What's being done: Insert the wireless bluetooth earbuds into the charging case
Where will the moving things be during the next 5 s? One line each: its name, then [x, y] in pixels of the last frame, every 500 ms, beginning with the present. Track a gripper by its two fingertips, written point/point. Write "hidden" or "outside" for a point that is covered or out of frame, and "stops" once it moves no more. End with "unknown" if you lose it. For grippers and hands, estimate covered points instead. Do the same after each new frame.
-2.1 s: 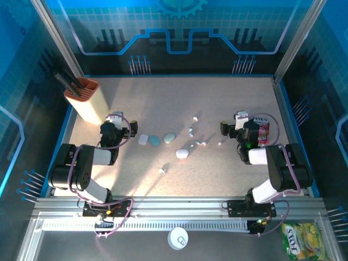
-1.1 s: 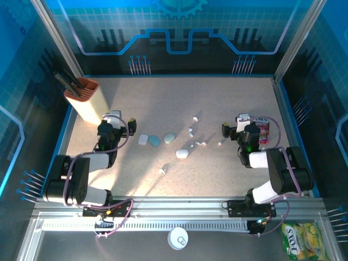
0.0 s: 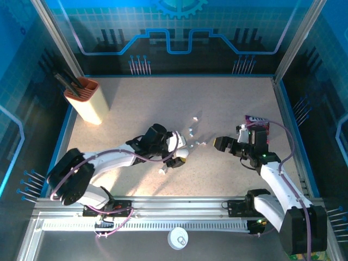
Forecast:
white earbud charging case: [182, 154] [182, 154] [182, 154] [186, 151] [192, 145] [194, 143] [196, 139] [199, 131] [200, 126] [198, 125] [195, 126]
robot's left gripper: [178, 141]/[184, 159] [183, 146]/[186, 158] [183, 151]/[185, 160] [185, 151]/[186, 157] [194, 143]/[195, 150] [196, 142]/[197, 149] [197, 136]/[199, 148] [193, 126]/[197, 138] [193, 120]/[197, 135] [196, 121]/[198, 134] [197, 123]/[198, 134]
robot's right gripper: [215, 141]/[229, 145] [214, 143]/[226, 148] [214, 143]/[226, 148] [214, 141]/[224, 147] [205, 141]/[210, 147] [196, 142]/[198, 145] [198, 140]/[199, 141] [203, 131]/[204, 133] [205, 124]/[205, 126] [201, 125]/[200, 127] [200, 124]/[199, 126]

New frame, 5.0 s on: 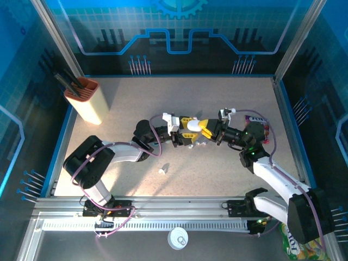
white earbud charging case: [195, 126] [195, 125] [194, 125] [194, 125] [191, 126] [188, 127] [184, 127] [182, 126] [181, 126] [179, 126] [177, 127]
robot's left gripper: [197, 124]/[198, 134] [197, 124]/[198, 133] [197, 123]/[198, 133] [197, 124]/[198, 131] [195, 124]/[196, 132] [187, 125]/[189, 132] [185, 126]/[187, 133] [185, 127]/[186, 134] [184, 127]/[185, 134] [181, 127]/[182, 134] [179, 128]/[180, 135]
robot's right gripper: [200, 124]/[199, 126] [200, 123]/[199, 125] [200, 123]/[199, 125] [199, 124]/[198, 126] [205, 116]/[206, 123] [198, 128]/[213, 117] [186, 133]/[199, 114] [188, 121]/[203, 104] [194, 119]/[210, 103] [215, 121]/[230, 123] [194, 115]/[206, 116]

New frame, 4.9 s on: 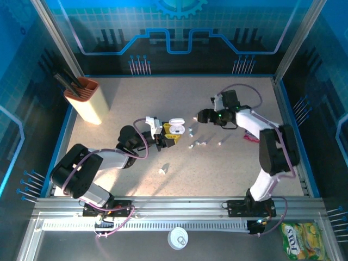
robot's right gripper: [199, 119]/[211, 121] [186, 112]/[196, 113] [186, 115]/[195, 116] [189, 119]/[195, 120] [191, 120]/[194, 121] [191, 120]/[193, 121] [192, 120]/[194, 121] [203, 117]/[205, 117] [205, 129]/[207, 129] [205, 129]/[208, 129] [200, 126]/[204, 125]

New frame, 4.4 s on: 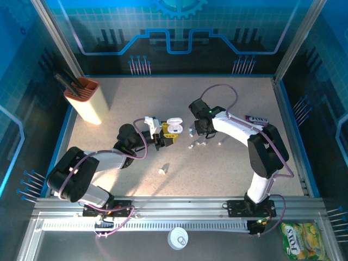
robot's right gripper: [205, 129]/[208, 129] [203, 125]/[207, 125] [186, 128]/[189, 126] [177, 125]/[181, 123] [179, 126]/[183, 125] [181, 129]/[184, 127] [184, 131]/[195, 126] [216, 134]/[226, 136] [219, 139]/[224, 142] [220, 142]/[224, 144] [222, 143]/[227, 145]

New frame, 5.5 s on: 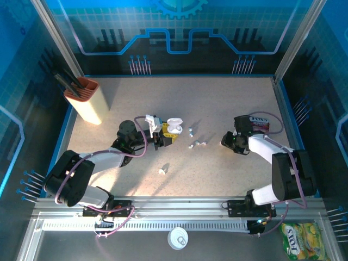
white earbud charging case: [175, 127] [175, 127] [175, 127] [174, 127] [174, 127] [170, 124] [162, 121] [155, 117] [157, 115] [165, 115] [173, 115]
white wireless earbud: [178, 128] [178, 128] [178, 128] [178, 128] [177, 128] [173, 126] [166, 122] [159, 118] [161, 116] [168, 116] [176, 116]
robot's left gripper: [176, 128]/[178, 134] [176, 128]/[178, 134] [176, 128]/[178, 134] [176, 128]/[178, 134] [176, 128]/[177, 134] [174, 129]/[176, 136] [158, 120]/[161, 125] [154, 117]/[157, 122] [154, 117]/[157, 122] [159, 117]/[162, 122] [173, 118]/[176, 123]
robot's right gripper: [224, 143]/[229, 145] [223, 142]/[228, 144] [222, 137]/[227, 140] [222, 140]/[226, 141] [224, 140]/[228, 142] [225, 136]/[231, 137] [219, 135]/[225, 134] [219, 140]/[223, 139] [220, 141]/[223, 140] [219, 140]/[222, 139] [212, 130]/[215, 130]

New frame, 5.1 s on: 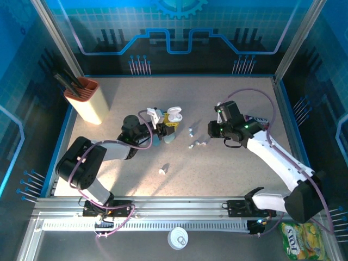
white earbud charging case: [175, 115] [180, 115] [182, 116] [182, 116] [181, 116] [180, 117] [179, 119] [179, 119] [178, 117] [181, 116] [189, 118]
robot's left gripper: [176, 117]/[178, 122] [182, 117]/[185, 122] [183, 117]/[186, 123] [183, 116]/[186, 122] [183, 115]/[185, 121] [180, 121]/[183, 127] [179, 120]/[182, 126] [179, 118]/[182, 124] [181, 116]/[183, 122] [178, 113]/[183, 125] [165, 118]/[176, 133]
robot's right gripper: [210, 129]/[214, 129] [191, 118]/[194, 117] [178, 116]/[181, 116] [178, 116]/[181, 116] [178, 116]/[185, 115] [180, 104]/[184, 104] [180, 110]/[182, 109] [187, 114]/[197, 116] [180, 116]/[184, 120] [182, 115]/[183, 117] [193, 119]/[195, 121]

